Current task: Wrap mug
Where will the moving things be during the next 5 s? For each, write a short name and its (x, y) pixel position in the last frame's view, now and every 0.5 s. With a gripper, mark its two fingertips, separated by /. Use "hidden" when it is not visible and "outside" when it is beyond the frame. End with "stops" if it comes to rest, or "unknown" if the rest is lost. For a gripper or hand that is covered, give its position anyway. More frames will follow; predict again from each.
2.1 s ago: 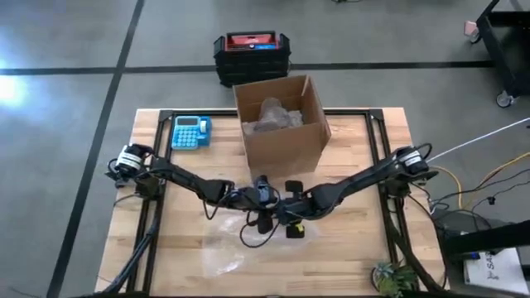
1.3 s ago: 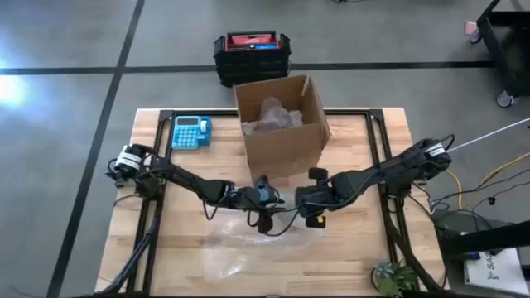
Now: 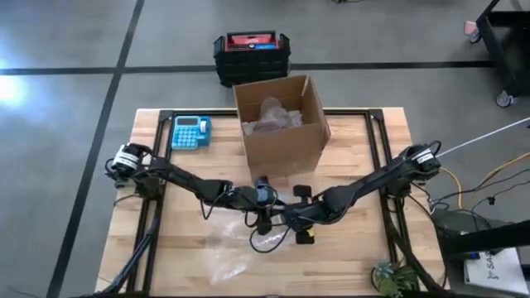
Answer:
bubble wrap sheet: (253, 237) (253, 237) (252, 237) (251, 237) (251, 236) (252, 235) (255, 234) (257, 233) (257, 233) (259, 234) (268, 222)
left gripper: (276, 211)/(276, 206) (277, 212)/(277, 207) (278, 212)/(278, 207) (279, 213)/(279, 208) (279, 213)/(279, 208) (276, 213)/(276, 207) (270, 213)/(270, 204) (250, 211)/(250, 203) (227, 222)/(231, 213) (231, 231)/(233, 228) (249, 222)/(250, 219)
right gripper: (281, 219)/(281, 214) (279, 219)/(279, 214) (277, 219)/(277, 214) (276, 218)/(276, 214) (277, 217)/(276, 212) (285, 214)/(285, 208) (304, 208)/(306, 199) (321, 204)/(324, 193) (319, 214)/(320, 202) (310, 222)/(308, 206) (302, 220)/(300, 200)

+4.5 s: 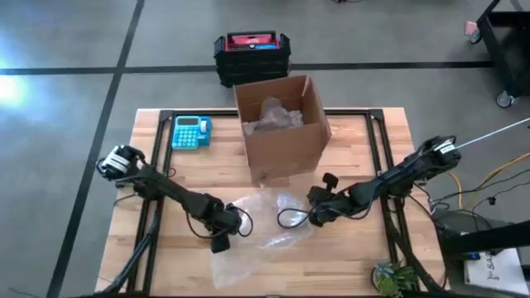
bubble wrap sheet: (259, 234) (268, 222) (275, 219) (278, 218) (276, 217) (275, 216) (276, 216) stops
left gripper: (231, 231)/(233, 228) (249, 222)/(250, 219) (272, 215)/(273, 212) (285, 213)/(285, 209) (284, 213)/(284, 208) (273, 215)/(274, 201) (254, 219)/(253, 203) (272, 220)/(273, 208) (279, 220)/(281, 212) stops
right gripper: (310, 222)/(308, 206) (302, 220)/(300, 200) (299, 219)/(298, 200) (297, 214)/(295, 201) (284, 217)/(284, 209) (281, 216)/(281, 212) (282, 216)/(282, 212) (282, 216)/(282, 212) (283, 217)/(283, 210) (281, 219)/(280, 209) (275, 223)/(274, 214)

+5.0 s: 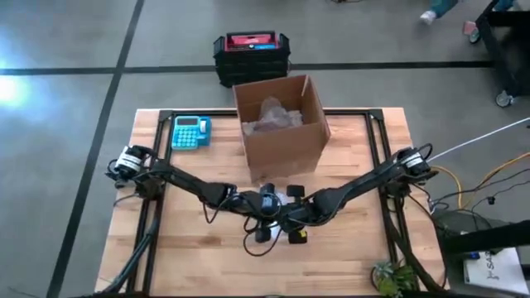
right gripper: (275, 223)/(274, 214) (281, 222)/(279, 213) (277, 225)/(275, 218) (278, 223)/(276, 217) (279, 222)/(278, 216) (280, 221)/(279, 215) (281, 221)/(280, 214) (282, 220)/(281, 213) (277, 221)/(276, 215) (287, 218)/(286, 210) (297, 223)/(295, 211)

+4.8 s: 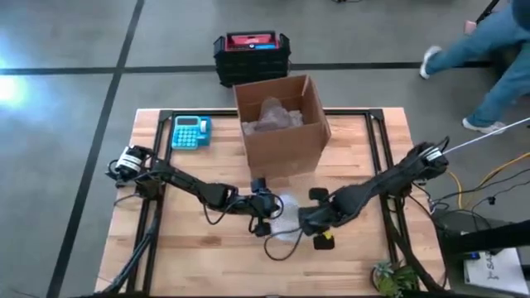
left gripper: (280, 210)/(280, 206) (278, 226)/(280, 222) (275, 226)/(277, 221) (272, 223)/(273, 219) (272, 216)/(274, 212) (278, 217)/(278, 213) (280, 219)/(281, 215) (280, 220)/(281, 216) (278, 220)/(278, 216) stops
right gripper: (300, 225)/(298, 214) (293, 219)/(291, 207) (283, 222)/(282, 213) (275, 224)/(274, 218) (287, 224)/(286, 215) (288, 225)/(287, 216) (283, 224)/(281, 216) stops

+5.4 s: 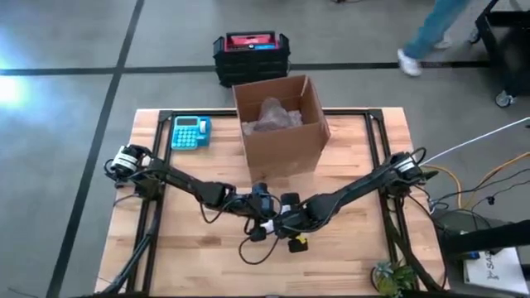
bubble wrap sheet: (282, 219) (283, 219) (283, 220) (283, 219) (283, 219) (283, 218) (282, 217) (283, 217) (288, 214) (293, 210) (295, 197)
white mug: (288, 217) (288, 217) (288, 217) (288, 217) (288, 217) (288, 217) (288, 217) (288, 217) (293, 213) (297, 209) (299, 196)
left gripper: (276, 217)/(277, 214) (276, 217)/(277, 214) (276, 217)/(277, 214) (276, 217)/(277, 214) (276, 217)/(277, 214) (276, 217)/(277, 214) (276, 217)/(277, 214) (276, 217)/(277, 214) (276, 216)/(277, 212) (276, 215)/(277, 211) (277, 205)/(277, 202)
right gripper: (273, 228)/(272, 221) (281, 225)/(279, 217) (281, 225)/(281, 215) (280, 224)/(280, 215) (286, 220)/(285, 212) (286, 219)/(285, 211) (279, 222)/(278, 214) (288, 220)/(287, 209) (291, 222)/(288, 212) (293, 224)/(290, 214) (300, 211)/(296, 201)

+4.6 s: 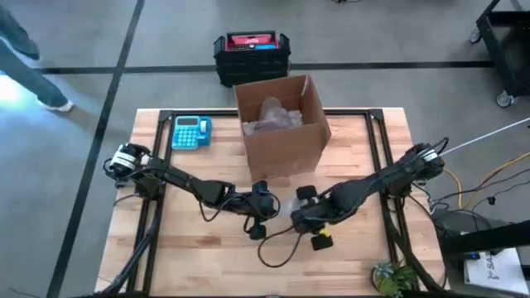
bubble wrap sheet: (294, 209) (293, 196) (285, 180) (281, 124) (277, 101) (276, 115) (277, 121) stops
white mug: (298, 209) (297, 194) (291, 180) (287, 125) (283, 102) hidden hidden hidden hidden hidden hidden
left gripper: (276, 214)/(277, 211) (276, 203)/(277, 200) (259, 187)/(259, 184) (254, 189)/(254, 186) (259, 196)/(259, 194) (260, 197)/(260, 195) (260, 197)/(260, 195) (256, 200)/(256, 197) (253, 202)/(253, 200) stops
right gripper: (294, 224)/(291, 214) (299, 210)/(295, 200) (299, 194)/(295, 184) (295, 138)/(294, 128) (285, 113)/(287, 103) (286, 117)/(287, 103) (286, 171)/(284, 156) (275, 209)/(274, 198) (268, 213)/(270, 206) (266, 212)/(269, 207) (264, 209)/(266, 206)

